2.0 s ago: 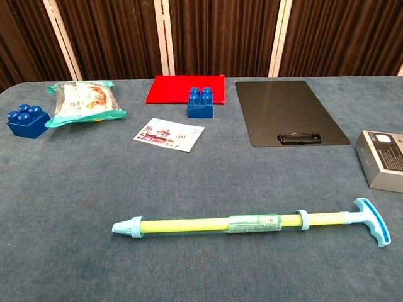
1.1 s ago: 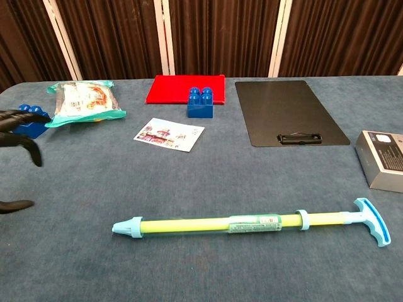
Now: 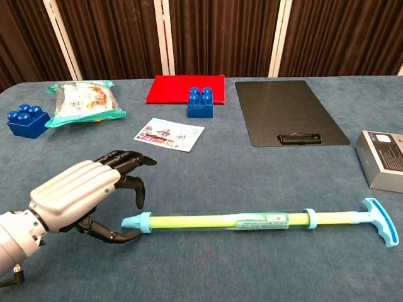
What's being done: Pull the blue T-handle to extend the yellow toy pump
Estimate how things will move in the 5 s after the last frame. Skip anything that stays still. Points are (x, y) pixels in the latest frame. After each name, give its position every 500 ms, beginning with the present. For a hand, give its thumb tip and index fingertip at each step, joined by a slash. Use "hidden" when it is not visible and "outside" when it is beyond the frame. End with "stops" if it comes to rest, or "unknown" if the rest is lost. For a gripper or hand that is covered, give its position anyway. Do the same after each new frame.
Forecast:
yellow toy pump with blue T-handle: (260, 221) (262, 220) (262, 219) (254, 202) (254, 191) (261, 197) (274, 189) (297, 194) (305, 206) (321, 206) (337, 199)
left robot hand: (141, 232)/(140, 208) (157, 233)/(155, 211) (176, 232)/(169, 213) (180, 225)/(169, 207) (177, 219)/(165, 201) (178, 223)/(167, 205) (183, 218)/(173, 200) (191, 230)/(183, 209) (199, 235)/(191, 215) (215, 231)/(207, 210) (227, 228)/(218, 208)

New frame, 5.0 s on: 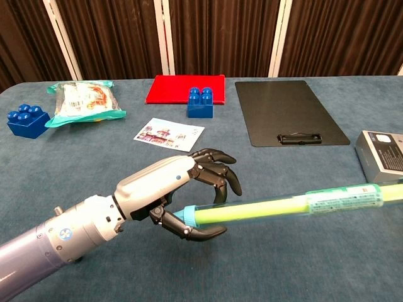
yellow toy pump with blue T-handle: (337, 199) (353, 208) (354, 211) (338, 201) (323, 186) (303, 164) (275, 144) (261, 134) (249, 131) (239, 137) (232, 173)
left robot hand: (227, 228)/(218, 208) (233, 233)/(224, 212) (227, 233)/(219, 211) (208, 226)/(202, 206) (181, 213)/(175, 196) (138, 192)/(133, 176) (95, 169)/(90, 153) (72, 159)/(67, 144) (48, 152)/(44, 137) (40, 150)/(36, 135) (47, 165)/(54, 143)

